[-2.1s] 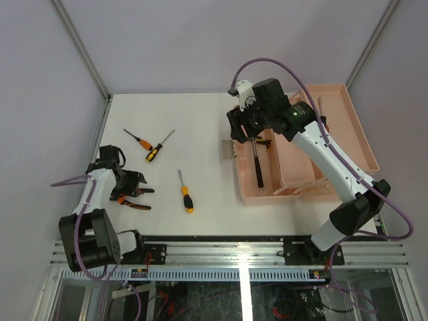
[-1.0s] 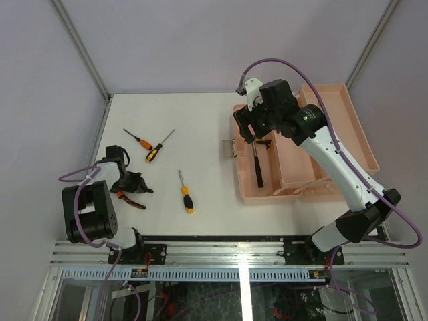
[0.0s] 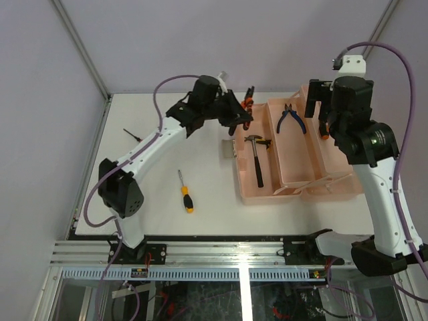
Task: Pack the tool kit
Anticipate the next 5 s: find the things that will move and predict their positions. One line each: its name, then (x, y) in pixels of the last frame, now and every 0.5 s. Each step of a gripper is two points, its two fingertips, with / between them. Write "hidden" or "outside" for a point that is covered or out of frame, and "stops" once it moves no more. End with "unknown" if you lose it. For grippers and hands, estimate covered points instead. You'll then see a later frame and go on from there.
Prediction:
orange and black pliers: (245, 109) (287, 120) (291, 128) (291, 136) (290, 142) stops
slim black and yellow screwdriver: hidden (159, 146) (159, 146) (159, 146) (159, 146) (159, 146) (159, 146) (159, 146) (159, 146) (159, 146) (181, 122)
robot's left gripper: (249, 119)/(250, 118) (287, 129)/(288, 128) (296, 133)/(297, 132) (297, 144)/(298, 143) (292, 149)/(300, 143) (291, 137)/(300, 131) (198, 96)/(205, 88) (161, 133)/(171, 132) (154, 143)/(164, 145) (157, 148)/(161, 149) (182, 115)/(183, 115)
robot's right gripper: (315, 101)/(348, 102) (334, 109)/(369, 114) (335, 117)/(371, 121) (335, 119)/(370, 123) (335, 120)/(370, 123) (328, 115)/(362, 117) (279, 104)/(303, 102) (252, 109)/(274, 106) (259, 112)/(283, 109) (262, 114)/(286, 111) (261, 117)/(285, 114)

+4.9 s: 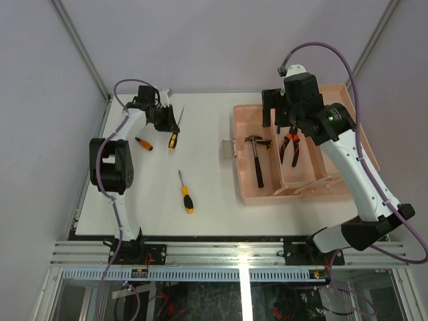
slim black and yellow screwdriver: (177, 130) (207, 69) (231, 70) (243, 69) (294, 62) (337, 107) (345, 111) (341, 119) (338, 124) stops
robot's left gripper: (177, 130)/(178, 130) (208, 68)/(208, 68) (232, 74)/(233, 74) (234, 75)/(236, 74) (156, 65)/(168, 57) (122, 112)/(139, 102) (118, 128)/(136, 118) (119, 144)/(135, 131) (121, 147)/(136, 133) (129, 155)/(141, 142) (135, 151)/(147, 138)
robot's right gripper: (265, 116)/(289, 113) (234, 111)/(254, 108) (219, 105)/(235, 103) (224, 100)/(229, 100) (292, 75)/(301, 75) (335, 128)/(343, 129) (337, 131)/(345, 132) (331, 137)/(339, 138) (326, 132)/(346, 134) (336, 108)/(358, 111) (332, 121)/(353, 125)

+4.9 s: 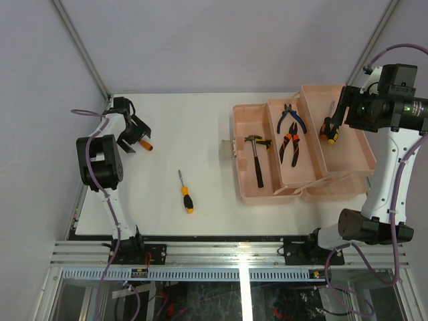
orange screwdriver with black shaft: (139, 140) (171, 121) (204, 101) (236, 81) (241, 77) (243, 74) (245, 72) (266, 81) (297, 94) (325, 107) (321, 112)
robot's left gripper: (134, 151)/(147, 138) (143, 146)/(145, 144) (163, 82)/(165, 80) (228, 90)/(229, 91) (240, 98)/(241, 99) (241, 92)/(243, 93) (241, 91)/(242, 91) (237, 88)/(244, 93) (178, 90)/(195, 88) (170, 108)/(188, 108) (166, 115)/(185, 116)
robot's right gripper: (332, 121)/(353, 125) (333, 120)/(354, 124) (314, 107)/(331, 110) (263, 79)/(275, 83) (251, 74)/(259, 76) (243, 79)/(249, 81) (235, 81)/(237, 81) (237, 78)/(240, 79) (330, 57)/(335, 58) (320, 112)/(325, 114) (316, 119)/(321, 120)

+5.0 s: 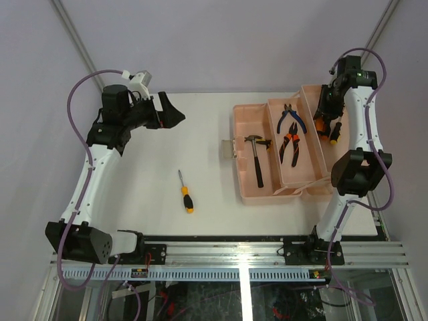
slim black and yellow screwdriver: (338, 125) (345, 129) (346, 130) (346, 130) (346, 130) (346, 130) hidden (346, 130) (346, 130) hidden (346, 130)
thick yellow and black screwdriver: (186, 193) (186, 193) (186, 193) (186, 193) (181, 195) (201, 124) (220, 83) (227, 75) (231, 71) (271, 67) (347, 95)
robot's left gripper: (166, 116)/(185, 116) (163, 142)/(182, 137) (168, 181)/(189, 171) (169, 198)/(188, 188) (180, 198)/(187, 195) (203, 131)/(206, 130) (223, 84)/(224, 85) (231, 77)/(232, 77) (234, 74)/(235, 75) (184, 60)/(193, 55) (178, 83)/(191, 83)
robot's right gripper: (316, 119)/(321, 120) (313, 109)/(328, 113) (333, 87)/(354, 91) (337, 105)/(359, 109) (340, 106)/(364, 110) (319, 97)/(340, 101) (248, 76)/(259, 77) (227, 94)/(236, 89) (220, 96)/(223, 94) (276, 73)/(284, 72) (338, 117)/(347, 118)

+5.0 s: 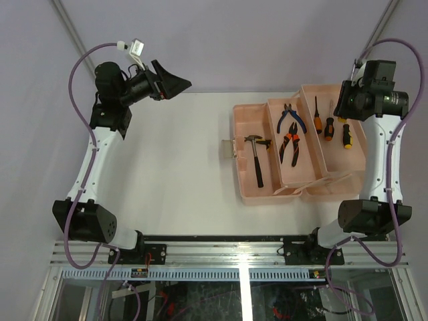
orange and black pliers: (290, 144) (290, 144) (290, 144) (290, 144) (290, 144) (289, 145) (264, 149) (215, 157) (215, 157) (215, 157) (221, 155)
slim black and yellow screwdriver: (346, 130) (347, 130) (348, 130) (346, 130) (346, 130) (345, 130) (319, 134) (265, 146) (266, 146) (268, 146) (275, 144)
orange screwdriver with black shaft: (317, 116) (317, 116) (316, 116) (316, 116) (316, 116) (316, 117) (290, 121) (242, 131) (242, 131) (242, 131) (248, 128)
thick yellow and black screwdriver: (348, 94) (343, 110) (338, 126) (339, 127) (339, 128) (338, 129) (312, 133) (257, 145) (257, 145) (259, 146) (266, 143)
black and orange screwdriver: (330, 122) (329, 122) (328, 122) (328, 122) (328, 122) (327, 122) (302, 127) (252, 138) (252, 138) (252, 138) (259, 136)
pink cantilever toolbox: (304, 144) (304, 144) (304, 144) (304, 144) (304, 144) (302, 145) (275, 150) (223, 158) (223, 158) (223, 158) (230, 155)
black-handled hammer: (257, 159) (257, 159) (257, 159) (257, 159) (257, 159) (255, 159) (232, 165) (189, 169) (189, 169) (189, 169) (195, 168)
blue-handled cutters: (291, 119) (291, 119) (291, 119) (291, 119) (291, 119) (290, 119) (265, 124) (221, 130) (221, 130) (221, 130) (226, 128)
small black and yellow tool: (265, 142) (265, 142) (265, 142) (265, 142) (265, 142) (263, 143) (240, 148) (199, 151) (199, 151) (199, 151) (204, 150)
robot's left gripper: (178, 82)/(190, 81) (179, 97)/(191, 97) (179, 102)/(192, 100) (204, 98)/(219, 95) (220, 124)/(234, 121) (231, 127)/(231, 127) (208, 134)/(208, 134) (170, 135)/(170, 136) (169, 141)/(172, 142) (172, 141)/(173, 141) (180, 141)/(180, 141)
robot's right gripper: (337, 112)/(347, 113) (336, 135)/(344, 136) (332, 137)/(346, 139) (338, 114)/(359, 118) (345, 129)/(369, 134) (346, 137)/(370, 142) (345, 129)/(369, 134) (325, 124)/(346, 129) (289, 156)/(301, 162) (278, 184)/(287, 187) (288, 183)/(288, 183)

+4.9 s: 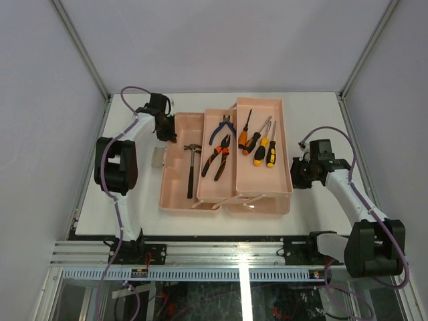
orange and black pliers: (218, 157) (230, 148) (231, 146) (226, 148) (220, 150) (211, 152) (203, 154) hidden hidden hidden hidden
slim black and yellow screwdriver: (272, 146) (284, 135) (280, 128) (271, 126) (263, 126) (247, 126) (233, 128) (227, 133) hidden hidden hidden
orange screwdriver with black shaft: (245, 130) (258, 120) (254, 115) (245, 115) (235, 116) (220, 118) (208, 121) (202, 129) hidden hidden hidden
thick yellow and black screwdriver: (262, 145) (277, 135) (273, 129) (264, 127) (256, 127) (241, 127) (228, 129) (221, 135) (217, 140) (214, 142) (213, 148)
black and orange screwdriver: (255, 137) (269, 129) (265, 123) (256, 122) (247, 122) (232, 124) (220, 127) (213, 133) hidden hidden hidden
pink cantilever toolbox: (226, 157) (246, 149) (251, 145) (249, 143) (244, 142) (234, 141) (224, 141) (219, 142) (214, 146) (206, 151) (205, 153)
black-handled hammer: (192, 169) (207, 165) (211, 163) (211, 164) (207, 166) (200, 169) hidden hidden hidden hidden hidden
blue-handled cutters: (224, 130) (233, 122) (232, 119) (227, 121) (221, 123) (210, 125) hidden hidden hidden hidden hidden
small black and yellow tool: (201, 151) (215, 146) (217, 144) hidden hidden hidden hidden hidden hidden hidden hidden
robot's left gripper: (176, 141)/(176, 141) (188, 134)/(207, 132) (182, 123)/(200, 116) (179, 133)/(197, 125) (176, 133)/(192, 123) (168, 132)/(182, 119) (158, 132)/(167, 116) (146, 124)/(152, 107) (145, 125)/(151, 108) (140, 133)/(145, 115) (152, 161)/(157, 144)
robot's right gripper: (284, 185)/(284, 185) (307, 161)/(307, 161) (312, 146)/(312, 146) (308, 137)/(308, 137) (297, 132)/(297, 132) (269, 127)/(269, 127) (243, 132)/(243, 132) (225, 135)/(225, 135) (174, 169)/(178, 164) (159, 155)/(172, 144) (194, 113)/(206, 107)

